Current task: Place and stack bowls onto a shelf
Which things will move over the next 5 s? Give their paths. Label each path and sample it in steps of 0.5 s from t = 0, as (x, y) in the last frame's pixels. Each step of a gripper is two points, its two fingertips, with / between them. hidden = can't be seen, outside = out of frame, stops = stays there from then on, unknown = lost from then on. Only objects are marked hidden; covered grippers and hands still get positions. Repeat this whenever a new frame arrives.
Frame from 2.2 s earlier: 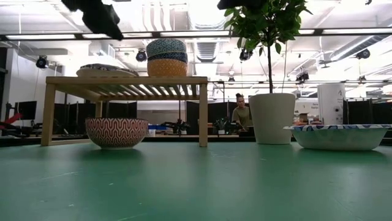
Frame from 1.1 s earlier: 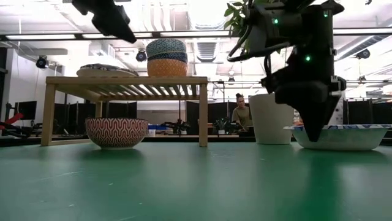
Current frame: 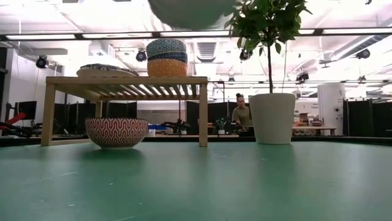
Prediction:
white paper bowl with blue rim: (192, 9) (158, 2) (129, 18) (125, 38) (111, 65) (109, 68) stops
red patterned bowl: (117, 133) (117, 133) (117, 133) (117, 133) (117, 133) (117, 133) (117, 133) (117, 133) (120, 123) (127, 99) (134, 74)
robot's left gripper: outside outside outside outside outside outside (96, 49)/(91, 37) (99, 91)/(92, 90) (105, 114)/(101, 117) (104, 130)/(102, 132) (120, 85)/(120, 85)
robot's right gripper: outside outside (126, 9)/(126, 9) (125, 40)/(125, 40) (124, 44)/(128, 41) (135, 22)/(136, 22) outside outside outside outside outside/(248, 2)

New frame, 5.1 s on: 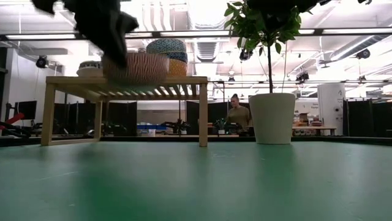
red patterned bowl: (135, 69) (151, 4) (156, 21) (160, 35) (164, 38) stops
robot's left gripper: (124, 68)/(124, 68) outside (158, 14)/(158, 14) (161, 30)/(161, 30) (165, 34)/(165, 34) (164, 25)/(164, 24) outside outside outside outside outside
robot's right gripper: outside/(249, 3) outside/(248, 3) outside/(248, 2) outside/(248, 2) outside/(248, 2) outside/(247, 1) outside (325, 51)/(325, 56) outside outside outside

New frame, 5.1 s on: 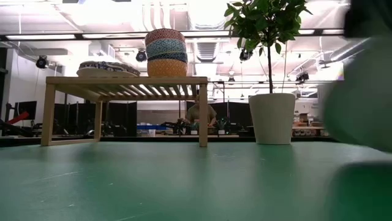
white paper bowl with blue rim: (371, 99) (225, 28) (169, 14) (130, 11) (100, 10) (96, 16) (102, 38) (111, 58) (110, 66) stops
robot's left gripper: outside outside outside outside outside (96, 7)/(96, 7) (114, 33)/(114, 33) (120, 50)/(121, 52) (116, 43)/(120, 40) outside (98, 33)/(88, 23)
robot's right gripper: outside outside outside outside outside outside outside outside outside outside/(223, 2) (251, 10)/(241, 21)

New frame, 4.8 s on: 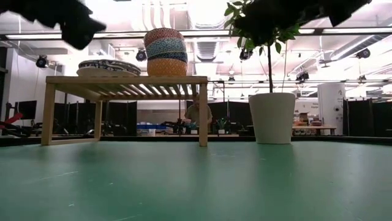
robot's left gripper: (103, 24)/(93, 11) (87, 37)/(83, 33) (78, 43)/(78, 43) (79, 46)/(79, 46) (83, 48)/(83, 48) (83, 48)/(83, 48) (83, 48)/(83, 48) (83, 48)/(83, 48) (83, 49)/(83, 49) stops
robot's right gripper: (244, 10)/(234, 22) (262, 6)/(252, 17) (268, 21)/(258, 31) (296, 26)/(284, 35) (315, 8)/(306, 14) outside/(331, 3) outside outside (358, 32)/(349, 37) (357, 36)/(349, 42) (357, 36)/(349, 42)

